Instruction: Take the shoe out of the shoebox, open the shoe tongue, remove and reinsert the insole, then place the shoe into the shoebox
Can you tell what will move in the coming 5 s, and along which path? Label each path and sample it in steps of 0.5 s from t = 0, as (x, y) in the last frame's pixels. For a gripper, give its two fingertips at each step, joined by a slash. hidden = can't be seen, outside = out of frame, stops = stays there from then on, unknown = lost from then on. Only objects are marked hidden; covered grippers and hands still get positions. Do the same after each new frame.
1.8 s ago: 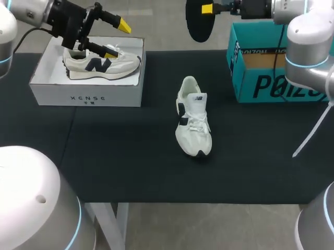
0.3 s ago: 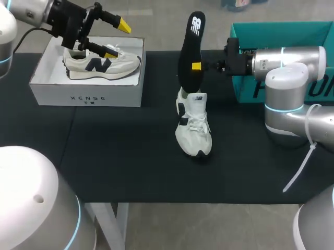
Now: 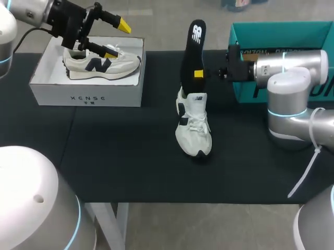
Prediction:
black insole: (193, 63) (193, 73) (193, 78) (193, 83) (193, 87) (193, 92) (192, 97) (192, 103) (192, 108) (192, 113) (192, 116)
robot's right gripper: (195, 74)/(195, 74) (195, 85)/(195, 85) (193, 89)/(196, 89) (193, 85)/(194, 85) (195, 94)/(196, 94) (193, 82)/(195, 82) (192, 95)/(193, 95) (192, 82)/(193, 82) (190, 96)/(191, 96) (190, 89)/(194, 87) (189, 96)/(189, 95)

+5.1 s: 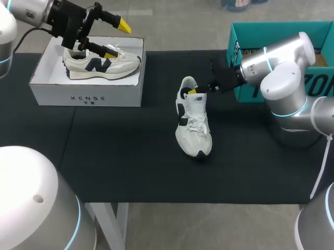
robot's right gripper: (189, 95)/(190, 95) (190, 90)/(199, 86) (196, 84)/(205, 78) (200, 81)/(200, 81) (195, 85)/(195, 85) (194, 88)/(194, 88) (190, 89)/(190, 89) (192, 96)/(192, 96) (192, 103)/(192, 102) stops

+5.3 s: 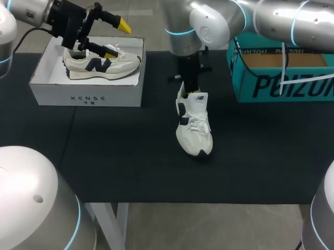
robot's right gripper: (192, 97)/(192, 97) (193, 95)/(193, 95) (197, 104)/(197, 104) (189, 103)/(199, 103) (182, 104)/(205, 104) (180, 104)/(204, 104) (182, 102)/(207, 103) (179, 102)/(203, 103) (186, 91)/(211, 93) (187, 97)/(214, 99) (199, 106)/(206, 107)

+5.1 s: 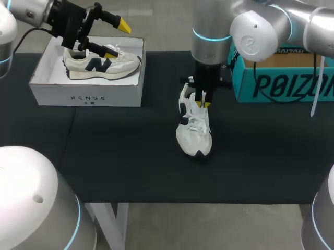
robot's right gripper: (200, 106)/(204, 107) (197, 107)/(197, 107) (204, 102)/(204, 102) (203, 105)/(203, 105) (199, 104)/(199, 104) (195, 104)/(195, 104) (194, 102)/(194, 102) (196, 110)/(196, 110) (196, 107)/(196, 107) (189, 99)/(189, 99) (191, 102)/(191, 102)

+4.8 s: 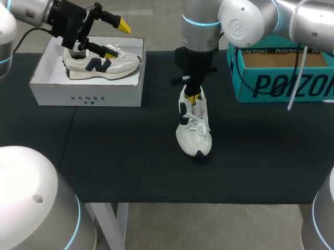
black insole: (194, 120) (194, 120) (194, 120) (194, 120) (194, 120) (194, 120) (188, 108) (197, 90) (198, 83) hidden hidden
white sneaker: (194, 118) (194, 118) (194, 118) (194, 118) (194, 118) (194, 118) (188, 107) (196, 87) (197, 80) (208, 54) (232, 33)
robot's right gripper: (191, 102)/(191, 102) (196, 84)/(196, 84) (191, 73)/(191, 70) (192, 78)/(192, 72) (195, 85)/(196, 77) (192, 93)/(193, 85) (192, 81)/(193, 78) (201, 57)/(201, 55) (202, 56)/(202, 54) (225, 30)/(227, 28) (264, 14)/(267, 12)

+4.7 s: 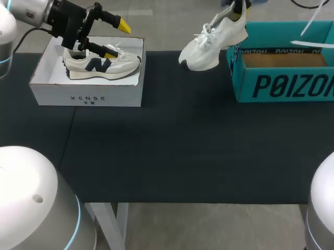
black insole: hidden hidden hidden hidden hidden (292, 37) (292, 56) (291, 69) hidden hidden hidden
white sneaker: (216, 39) (244, 30) (251, 28) (265, 26) (289, 23) (293, 31) (293, 52) (292, 67) (290, 74) stops
robot's right gripper: (240, 20)/(243, 18) (279, 14)/(283, 12) (294, 16)/(298, 15) (299, 14)/(303, 13) (328, 17)/(332, 17) (333, 26)/outside (332, 47)/outside (330, 63)/outside (329, 72)/(332, 72) (325, 70)/outside (320, 47)/outside

